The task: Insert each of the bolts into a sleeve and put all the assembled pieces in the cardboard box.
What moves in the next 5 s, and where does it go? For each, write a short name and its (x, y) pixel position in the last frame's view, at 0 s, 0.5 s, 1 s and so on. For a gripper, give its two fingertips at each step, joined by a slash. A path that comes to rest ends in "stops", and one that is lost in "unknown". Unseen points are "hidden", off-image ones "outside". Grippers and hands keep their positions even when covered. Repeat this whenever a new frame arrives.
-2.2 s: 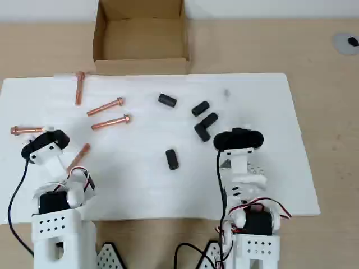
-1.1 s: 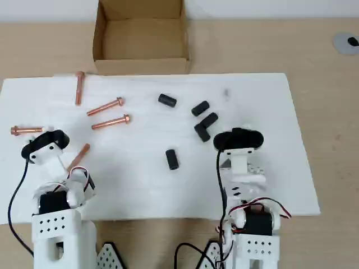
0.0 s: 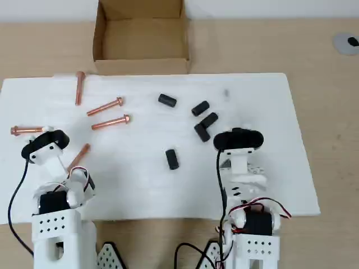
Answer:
left gripper: (61, 170)/(66, 168) (61, 170)/(66, 168) (61, 170)/(66, 168) (61, 170)/(66, 168) (61, 170)/(66, 168) (48, 164)/(54, 160) (32, 157)/(39, 151) (20, 146)/(27, 136) (23, 136)/(28, 125) stops
right gripper: (232, 157)/(240, 157) (232, 157)/(240, 157) (232, 157)/(240, 157) (232, 157)/(240, 157) (232, 157)/(240, 157) (236, 148)/(244, 147) (240, 136)/(249, 135) (241, 125)/(251, 124) (231, 123)/(241, 120) (228, 123)/(238, 120) (228, 124)/(238, 121)

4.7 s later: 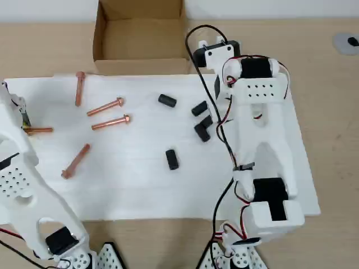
copper bolt: (31, 130) (32, 128) (32, 136) (32, 130) (32, 150) (31, 156) (33, 159) (36, 164) (38, 167) (38, 167) (26, 157)
left gripper: (24, 134)/(29, 127) (23, 132)/(27, 125) (23, 136)/(30, 130) (25, 124)/(33, 120) (25, 142)/(35, 139) (25, 149)/(35, 146) (27, 152)/(37, 150) (29, 156)/(39, 154) (31, 159)/(41, 157) (31, 159)/(41, 157) (12, 148)/(23, 144)
right gripper: (228, 123)/(238, 120) (228, 124)/(238, 121) (222, 126)/(233, 123) (196, 137)/(208, 129) (179, 146)/(192, 136) (168, 156)/(183, 146) (167, 160)/(181, 150) (167, 162)/(181, 152) (167, 164)/(180, 154) (168, 164)/(178, 157) (166, 134)/(176, 128)

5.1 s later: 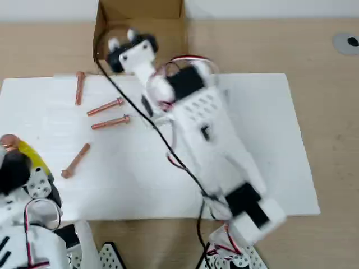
copper bolt: (22, 154) (33, 133) (80, 123) (109, 149) (125, 156) (116, 141) (122, 146) (123, 149) (128, 145) (126, 143) (130, 143)
black sleeve: hidden hidden (163, 146) (144, 156) (141, 158) stops
left gripper: (7, 145)/(19, 141) (15, 129)/(29, 122) (61, 119)/(80, 112) (92, 139)/(113, 138) (111, 144)/(130, 146) (101, 132)/(120, 131) (107, 137)/(125, 136) (108, 139)/(127, 139) (113, 135)/(132, 133) (111, 132)/(128, 131) (116, 132)/(133, 131)
right gripper: (165, 126)/(176, 120) (169, 128)/(181, 119) (156, 147)/(168, 138) (137, 160)/(147, 148) (134, 162)/(143, 150) stops

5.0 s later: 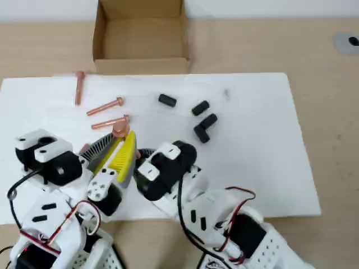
copper bolt: (130, 143) (127, 149) (128, 150) (133, 154) (138, 157) (147, 130) (159, 57) (165, 12) (167, 30) hidden (160, 61)
black sleeve: (141, 159) hidden hidden hidden hidden (149, 133) (161, 61) (164, 17) (167, 34) hidden hidden
left gripper: (116, 132)/(133, 131) (114, 143)/(142, 140) (118, 149)/(149, 150) (117, 144)/(138, 145) (117, 140)/(128, 141) (100, 139)/(106, 139) (59, 144)/(69, 140) (35, 147)/(47, 140) (39, 149)/(51, 143) (49, 149)/(65, 144) (52, 137)/(75, 132)
right gripper: (132, 163)/(142, 150) (132, 163)/(142, 150) (132, 163)/(142, 150) (131, 162)/(142, 150) (131, 162)/(142, 150) (137, 134)/(149, 124) (153, 64)/(164, 58) (160, 20)/(171, 17) (164, 37)/(177, 34) (168, 43)/(186, 38) (177, 41)/(195, 37)

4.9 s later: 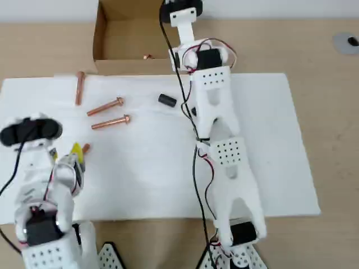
copper bolt: (80, 88) (80, 88) (81, 88) (83, 88) (84, 88) hidden hidden (51, 65) (47, 94) (40, 125) (22, 149)
left gripper: (53, 148)/(76, 143) (49, 93)/(71, 88) (57, 82)/(76, 77) (67, 83)/(84, 78) (78, 83)/(92, 79) (77, 85)/(86, 83) (67, 74)/(75, 72) (45, 59)/(54, 56) (40, 88)/(52, 86) (32, 117)/(45, 114) (11, 142)/(21, 137)
right gripper: (173, 41)/(191, 37) (193, 41)/(212, 37) (199, 55)/(219, 50) (201, 71)/(221, 67) (204, 88)/(224, 84) (206, 92)/(226, 88) (203, 104)/(222, 97) (188, 114)/(203, 102) (177, 112)/(188, 98) (169, 110)/(178, 94) (166, 108)/(172, 94)

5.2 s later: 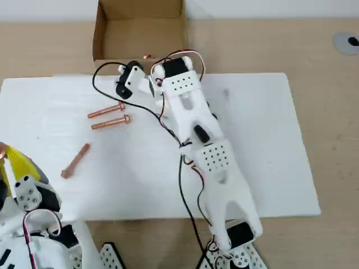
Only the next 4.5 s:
copper bolt: (12, 157) (12, 157) (13, 157) (13, 157) (12, 158) (13, 160) (16, 165) stops
black sleeve: (200, 108) (200, 108) (198, 109) (197, 108) hidden hidden (195, 113) (195, 114) (195, 114) hidden
white tape strip: (141, 92) (141, 92) (141, 92) (144, 91) (153, 85) (156, 88) (153, 94) (151, 96) (148, 89) (149, 90)
left gripper: (0, 151)/(8, 146) (0, 151)/(8, 146) (0, 151)/(9, 146) (0, 152)/(9, 146) (0, 152)/(8, 146) (0, 155)/(9, 149) (0, 159)/(12, 154) stops
right gripper: (165, 108)/(171, 95) (165, 107)/(171, 96) (165, 106)/(171, 96) (167, 100)/(173, 90) (174, 91)/(181, 83) (173, 114)/(180, 106) (170, 155)/(177, 147) (169, 160)/(175, 151) (173, 151)/(179, 142) (172, 151)/(177, 141)

